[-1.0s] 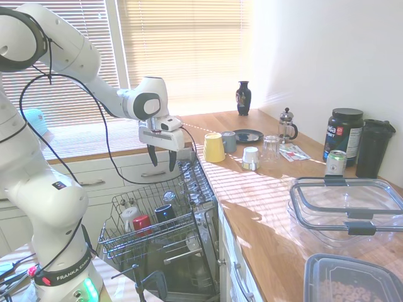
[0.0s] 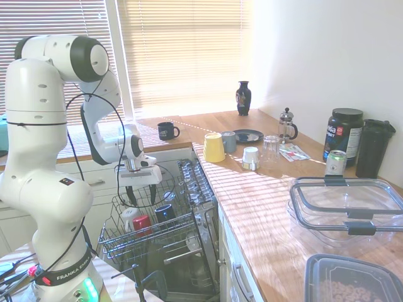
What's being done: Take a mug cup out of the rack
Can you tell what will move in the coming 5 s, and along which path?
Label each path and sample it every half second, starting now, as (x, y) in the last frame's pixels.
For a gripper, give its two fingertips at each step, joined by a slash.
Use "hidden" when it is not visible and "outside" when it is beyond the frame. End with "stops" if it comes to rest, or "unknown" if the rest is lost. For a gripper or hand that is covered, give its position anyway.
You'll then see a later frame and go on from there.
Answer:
red mug: (142, 226) (142, 226) (142, 226) (142, 224) (142, 224) (143, 222) (142, 221) (143, 219) (144, 209) (148, 192) (160, 169)
gripper: (154, 202)/(138, 203) (156, 215)/(139, 218) (154, 221)/(136, 224) (156, 229)/(139, 232) (155, 228)/(137, 231) (154, 229)/(140, 231) (150, 231)/(143, 232) (146, 231)/(145, 231) (144, 220)/(143, 220) (147, 199)/(147, 199) (158, 172)/(158, 172)

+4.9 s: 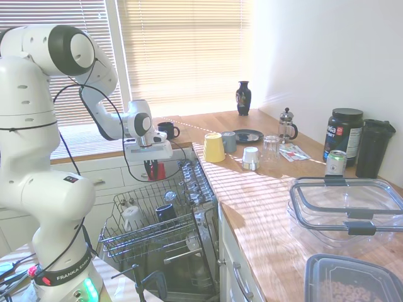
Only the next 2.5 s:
red mug: (156, 172) (176, 158) (194, 158) (210, 159) (216, 161) (217, 161)
gripper: (156, 177)/(155, 177) (174, 165)/(173, 165) (192, 162)/(192, 162) (206, 166)/(206, 166) (211, 169)/(211, 169) (214, 168)/(212, 168)

